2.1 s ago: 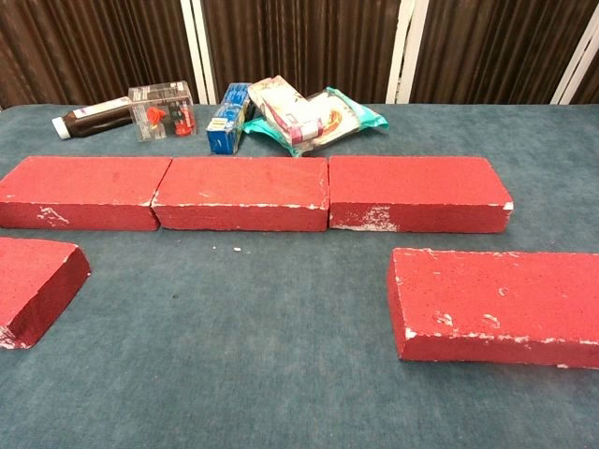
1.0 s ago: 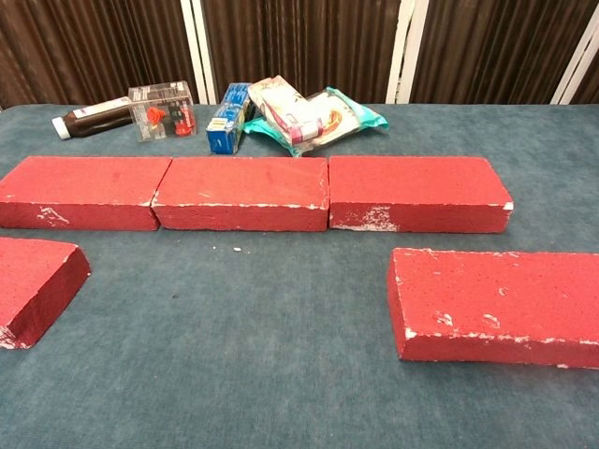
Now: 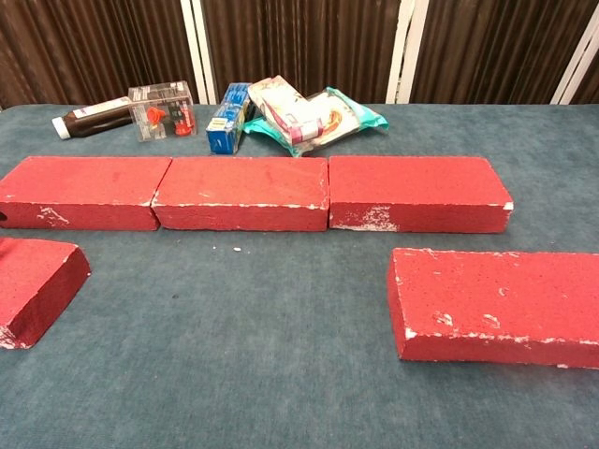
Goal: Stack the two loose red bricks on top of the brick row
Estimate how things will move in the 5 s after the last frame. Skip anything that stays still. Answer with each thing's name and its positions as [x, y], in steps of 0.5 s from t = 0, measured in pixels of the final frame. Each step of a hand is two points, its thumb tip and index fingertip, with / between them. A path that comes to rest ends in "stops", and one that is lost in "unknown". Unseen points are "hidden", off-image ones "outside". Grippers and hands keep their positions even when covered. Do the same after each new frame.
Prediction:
red brick: [34, 288] [34, 288] [34, 288] [34, 288] [34, 288] [33, 286] [28, 268] [17, 230] [54, 187] [144, 163] [164, 150]
left robot hand: [0, 313]/[7, 218] [0, 322]/[19, 228] [0, 328]/[17, 232] [0, 329]/[14, 234] [0, 330]/[12, 235] [0, 327]/[7, 233] [0, 322]/[3, 230] outside [2, 210]/[75, 134] [137, 182]/[176, 122] [165, 168]/[190, 112]

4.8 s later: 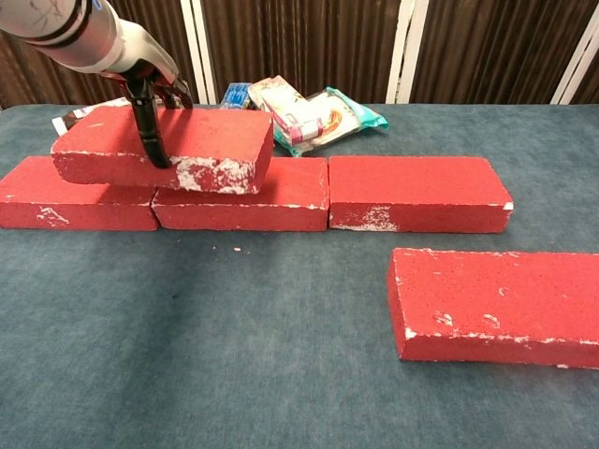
red brick: [164, 150] [165, 152] [176, 159] [170, 162] [174, 166] stops
left robot hand: [164, 166]/[190, 110] [167, 170]/[189, 114] [178, 178]/[197, 123] [171, 181]/[192, 127] [178, 187]/[195, 131] [179, 186]/[195, 131] [178, 183]/[196, 130] [179, 142]/[203, 77] outside outside outside

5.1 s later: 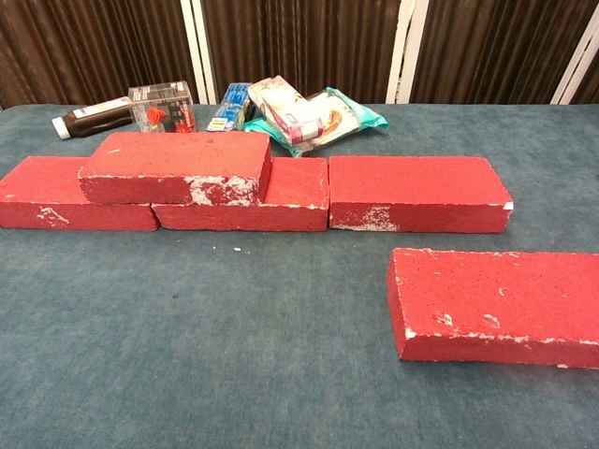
red brick: [504, 307] [504, 307] [504, 307] [504, 308] [503, 305] [503, 305] [502, 304] [502, 303] [501, 302] [489, 275] [427, 172]
right robot hand: outside [597, 360]/[493, 240] [567, 340]/[475, 223] [558, 341]/[475, 224] [556, 340]/[473, 221] [555, 350]/[472, 233] [548, 354]/[471, 239] [544, 354]/[468, 242] [540, 352]/[465, 245] [520, 322]/[451, 216] [448, 214]/[397, 114]

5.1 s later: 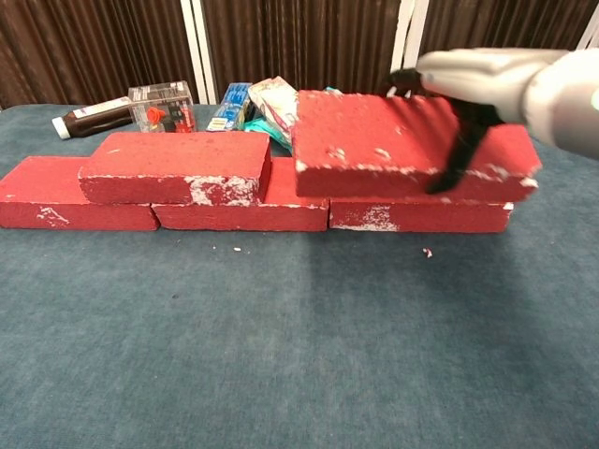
red brick: [176, 167] [176, 167] [176, 167] [175, 167] [172, 167] [169, 167] [165, 167] [164, 168] [162, 168] stops
red brick: [412, 148] [413, 140] [378, 158] [363, 164] [356, 166] [353, 164] [349, 162] [349, 164] [347, 166] stops
right robot hand: [431, 189]/[385, 90] [423, 172]/[383, 94] [390, 187]/[350, 115] [375, 191]/[339, 122] [368, 193]/[332, 125] [365, 191]/[330, 122] [361, 191]/[328, 122] [360, 193]/[329, 124] [358, 194]/[327, 126] [353, 194]/[321, 125] [352, 187]/[319, 110]

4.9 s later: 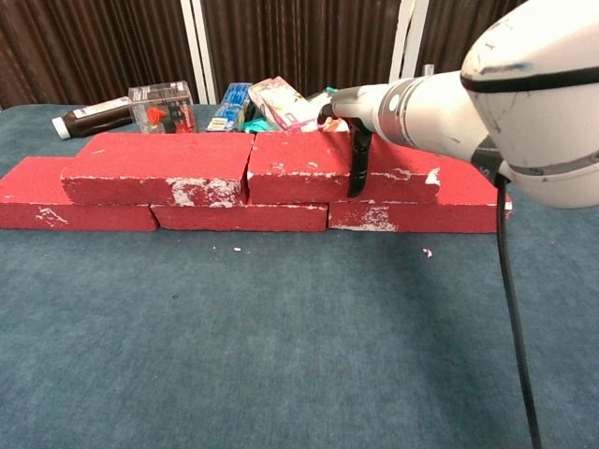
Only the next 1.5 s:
right robot hand: [353, 195]/[319, 123] [351, 158]/[317, 58] [413, 133]/[358, 4] outside

